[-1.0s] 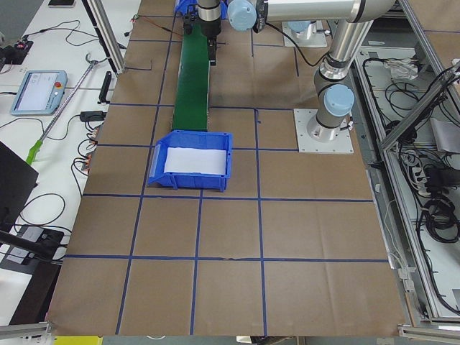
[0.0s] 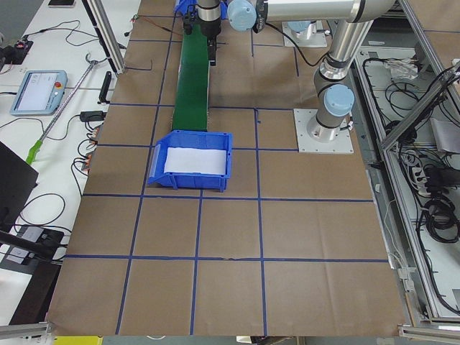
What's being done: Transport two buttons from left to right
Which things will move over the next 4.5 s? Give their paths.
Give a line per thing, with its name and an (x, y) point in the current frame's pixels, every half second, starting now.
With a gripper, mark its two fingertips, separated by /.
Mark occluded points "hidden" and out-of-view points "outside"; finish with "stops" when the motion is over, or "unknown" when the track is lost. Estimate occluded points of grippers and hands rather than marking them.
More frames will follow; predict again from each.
robot's right gripper: (200, 2)/outside outside outside outside outside outside stops

